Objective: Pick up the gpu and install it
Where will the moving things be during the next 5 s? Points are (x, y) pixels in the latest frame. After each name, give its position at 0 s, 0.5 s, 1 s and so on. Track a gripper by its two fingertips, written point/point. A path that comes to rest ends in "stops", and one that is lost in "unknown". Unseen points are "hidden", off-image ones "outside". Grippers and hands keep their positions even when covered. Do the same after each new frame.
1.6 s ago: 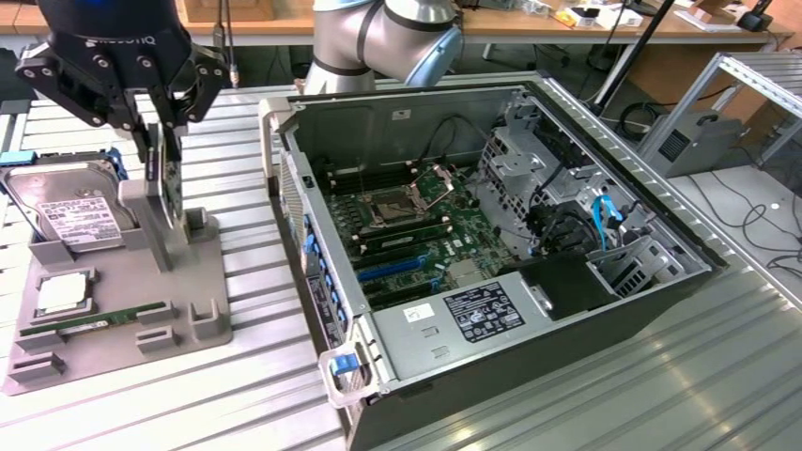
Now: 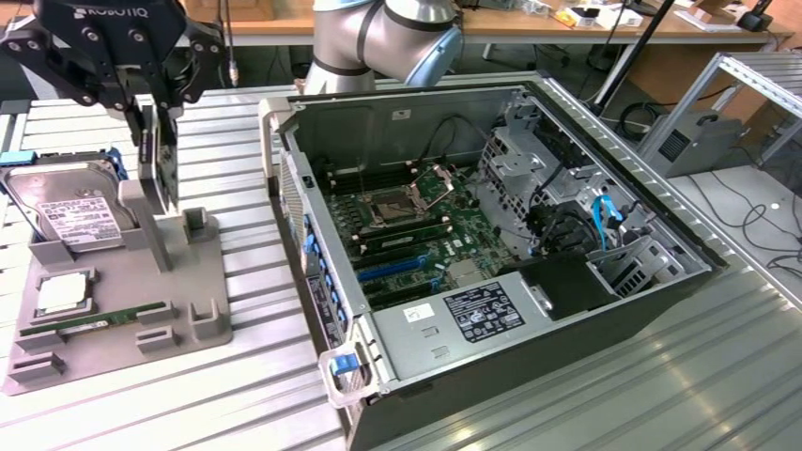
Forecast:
graphics card: (158, 158) (156, 152) (154, 143) (150, 134) (155, 129) (170, 127) (195, 124) (216, 122) (234, 120) (248, 119) (262, 118)
black two-finger gripper: (142, 143)/(167, 139) (139, 137)/(165, 134) (136, 129)/(162, 125) (132, 119)/(159, 115) (137, 115)/(165, 112) (153, 114)/(180, 111) (179, 112)/(205, 110) (200, 111)/(226, 108) (219, 109)/(244, 106) (233, 108)/(258, 105) (247, 107)/(272, 104)

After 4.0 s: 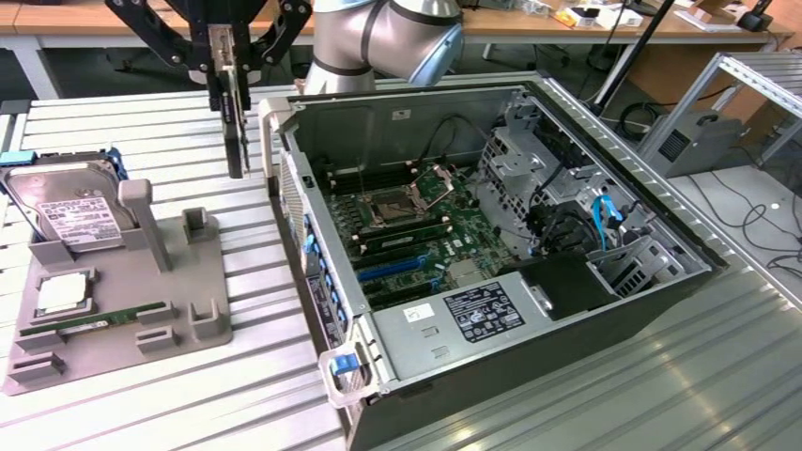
graphics card: (234, 120) (248, 119) (262, 118) (280, 116) (292, 115) (306, 114) (324, 113) (340, 111) (359, 109) (385, 108) (407, 106)
black two-finger gripper: (219, 109)/(244, 106) (233, 108)/(258, 105) (247, 107)/(272, 104) (264, 105)/(289, 102) (276, 104)/(301, 101) (289, 103)/(315, 100) (309, 102)/(333, 99) (325, 100)/(349, 98) (344, 99)/(368, 97) (370, 98)/(394, 96) (392, 98)/(415, 95)

